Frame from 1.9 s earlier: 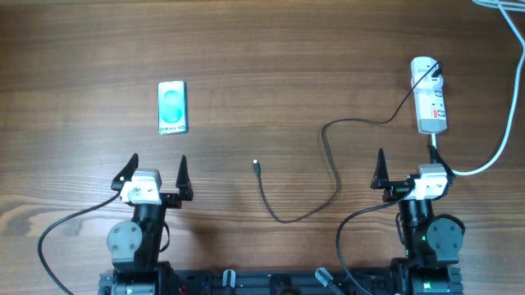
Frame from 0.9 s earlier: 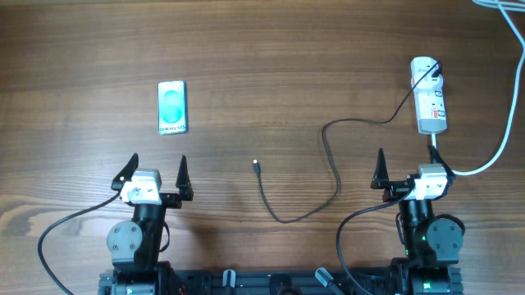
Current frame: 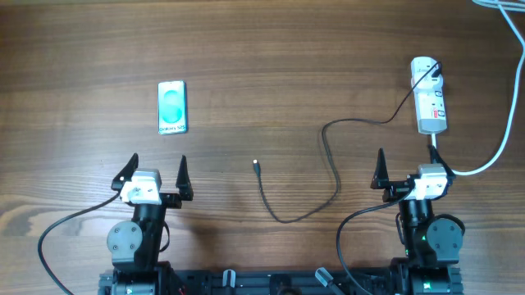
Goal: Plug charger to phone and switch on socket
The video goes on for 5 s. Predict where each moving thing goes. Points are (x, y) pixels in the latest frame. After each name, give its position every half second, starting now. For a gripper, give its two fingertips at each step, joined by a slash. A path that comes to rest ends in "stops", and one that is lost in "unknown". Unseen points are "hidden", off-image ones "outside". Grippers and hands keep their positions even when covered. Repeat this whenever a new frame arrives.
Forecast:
robot's left gripper: (138, 155)/(182, 157) (138, 155)/(182, 157) (138, 155)/(182, 157) (138, 155)/(182, 157) (138, 155)/(182, 157) (131, 149)/(178, 151) (134, 152)/(180, 161) (123, 124)/(172, 123) (154, 92)/(193, 79) (162, 105)/(198, 91) (156, 110)/(192, 95)

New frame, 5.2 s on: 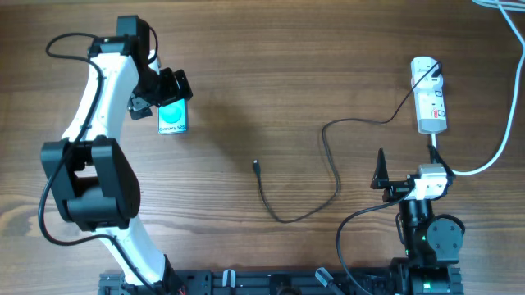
blue-screened Galaxy phone: (172, 107) (172, 107) (172, 107) (172, 107) (174, 107) (175, 107) (176, 106) (177, 105) (178, 104) (176, 106) (183, 113)
robot's left gripper: (153, 113)/(189, 98) (156, 121)/(190, 108) (155, 122)/(189, 110) (155, 127)/(188, 115) (162, 119)/(191, 109) (167, 130)/(194, 120) (167, 117)/(200, 107) (166, 113)/(200, 103) (166, 117)/(196, 106) (166, 120)/(191, 109) (166, 129)/(192, 117)

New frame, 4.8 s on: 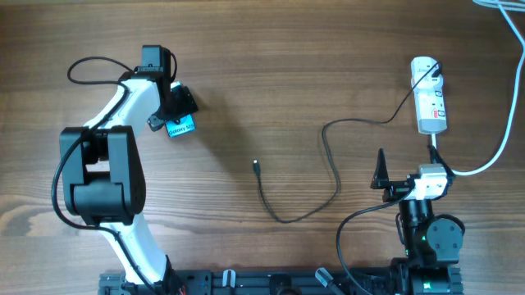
blue-screened Galaxy phone: (175, 108) (192, 119) (219, 129) (230, 132) (230, 132) (228, 133) (227, 133) (227, 133) (225, 133) (224, 133) (219, 134)
robot's left gripper: (166, 124)/(191, 112) (179, 133)/(204, 123) (212, 144)/(241, 138) (219, 149)/(255, 144) (215, 142)/(249, 133) (214, 137)/(240, 128) (210, 141)/(245, 131) (212, 141)/(242, 131) (214, 140)/(240, 131) (213, 140)/(239, 131) (208, 148)/(232, 136)

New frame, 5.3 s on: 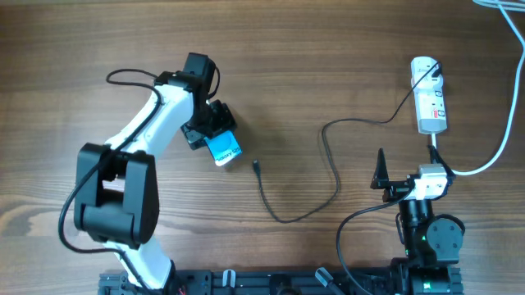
blue-screened Galaxy phone: (216, 134) (231, 143) (246, 151) (251, 157) (253, 162) (253, 162) (253, 162) (251, 162) (250, 161) (249, 160) (245, 155)
robot's left gripper: (207, 143)/(231, 130) (214, 142)/(241, 136) (234, 155)/(261, 151) (238, 164)/(266, 161) (236, 163)/(270, 159) (237, 164)/(272, 160) (239, 165)/(268, 162) (236, 160)/(265, 156) (231, 159)/(268, 152) (235, 166)/(266, 161) (236, 163)/(263, 157)

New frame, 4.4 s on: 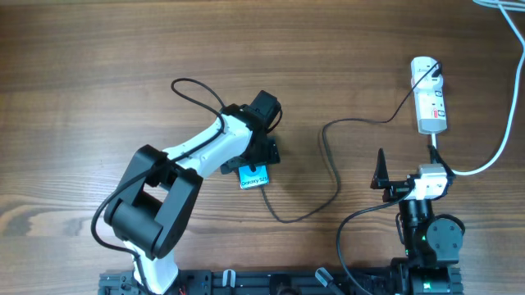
blue-screened Galaxy phone: (250, 161) (246, 156) (241, 151) (238, 125) (250, 114) (251, 112) (251, 112) (263, 123) (280, 139) (279, 137) (278, 127)
robot's left gripper: (234, 167)/(268, 160) (236, 165)/(263, 160) (231, 156)/(257, 148) (233, 136)/(248, 117) (252, 125)/(254, 103) (253, 126)/(253, 99) (253, 126)/(253, 100) (261, 133)/(262, 108) (279, 151)/(284, 126) (278, 152)/(284, 127) (273, 135)/(284, 122)
robot's right gripper: (381, 150)/(429, 147) (381, 150)/(429, 147) (381, 150)/(429, 147) (381, 150)/(429, 147) (381, 150)/(429, 147) (381, 150)/(429, 147) (381, 150)/(429, 147) (381, 150)/(429, 147) (381, 150)/(429, 147) (381, 150)/(429, 147) (366, 147)/(409, 135)

